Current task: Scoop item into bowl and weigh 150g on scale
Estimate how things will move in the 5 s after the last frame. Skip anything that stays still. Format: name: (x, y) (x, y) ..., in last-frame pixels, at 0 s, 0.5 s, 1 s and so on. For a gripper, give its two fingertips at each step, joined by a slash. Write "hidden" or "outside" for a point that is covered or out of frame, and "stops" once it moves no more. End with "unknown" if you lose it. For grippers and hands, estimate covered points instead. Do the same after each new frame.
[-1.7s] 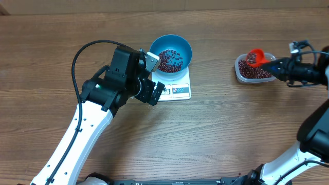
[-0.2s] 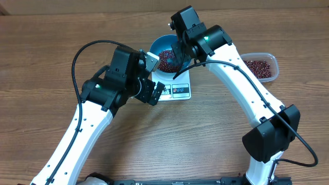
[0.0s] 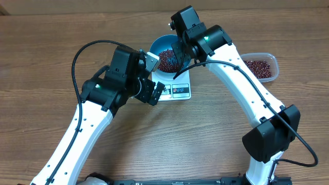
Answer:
orange measuring scoop: hidden hidden hidden hidden hidden (272, 69) (270, 70) (270, 71) (271, 71) (272, 71) (265, 70)
robot's right gripper: (186, 49)/(186, 49) (186, 49)/(186, 49) (185, 51)/(185, 51) (201, 50)/(201, 50) (273, 59)/(273, 59) (272, 72)/(272, 72) (271, 73)/(271, 73) (272, 74)/(272, 74) (270, 77)/(271, 77) (274, 76)/(274, 76) (264, 78)/(264, 78)

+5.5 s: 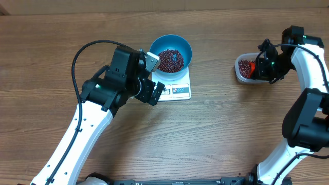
orange measuring scoop: (255, 69) (259, 68) (261, 67) (258, 61) (236, 56) (209, 52) (185, 51) (185, 50) (184, 52) (184, 49) (186, 47)
robot's right gripper: (252, 77)/(252, 77) (251, 75)/(251, 75) (264, 75)/(264, 75) (262, 70)/(262, 70) (245, 64)/(245, 64) (215, 58)/(215, 58) (191, 59)/(191, 59) (190, 56)/(190, 56) (187, 60)/(187, 60) (188, 56)/(188, 56) (190, 57)/(190, 57)

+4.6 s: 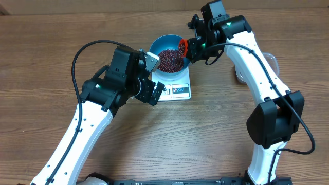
orange measuring scoop: (185, 48) (186, 47) (188, 41) (190, 35) (217, 36) (256, 46) (260, 57) (263, 66) (262, 66) (260, 59) (254, 63)
robot's right gripper: (189, 56)/(189, 56) (189, 56)/(189, 56) (183, 56)/(183, 56) (183, 54)/(183, 54) (223, 43)/(223, 43) (265, 60)/(265, 60) (264, 71)/(264, 71) (264, 71)/(264, 71) (264, 70)/(264, 70) (260, 68)/(260, 68) (254, 74)/(254, 74)

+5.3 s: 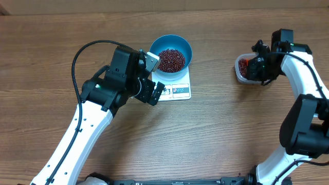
orange measuring scoop: (251, 66) (257, 66) (260, 65) (260, 63) (263, 63) (242, 57) (206, 49) hidden hidden hidden hidden
robot's right gripper: (247, 77)/(247, 77) (258, 75)/(258, 75) (264, 73)/(264, 73) (263, 72)/(263, 72) (268, 73)/(268, 73) (249, 67)/(249, 67) (208, 55)/(208, 55) (185, 55)/(185, 55) (184, 51)/(184, 51) (180, 52)/(180, 52) (185, 52)/(186, 52)

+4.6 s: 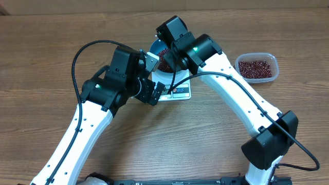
orange measuring scoop: hidden (188, 40) (191, 41) (196, 40) (216, 38) (246, 38) (266, 48) (268, 63) (265, 68) (263, 71) (265, 66)
robot's right gripper: (181, 52)/(181, 51) (188, 53)/(188, 53) (198, 51)/(199, 51) (198, 51)/(198, 51) (215, 46)/(215, 46) (254, 49)/(254, 49) (269, 55)/(270, 55) (269, 74)/(269, 74) (265, 79)/(265, 79) (265, 80)/(265, 80) (266, 74)/(266, 74)

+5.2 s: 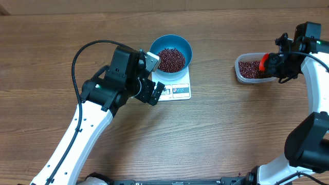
orange measuring scoop: (266, 62) (263, 69) (267, 71) hidden (252, 69) (258, 69) (262, 68) (259, 65) (248, 61) (226, 53) (202, 44)
robot's right gripper: (267, 71)/(267, 71) (265, 75)/(265, 75) (270, 77)/(271, 77) (260, 77)/(261, 77) (250, 77)/(250, 77) (255, 73)/(255, 73) (264, 76)/(264, 76) (262, 75)/(262, 75) (258, 73)/(258, 73) (232, 67)/(232, 67) (208, 54)/(208, 54)

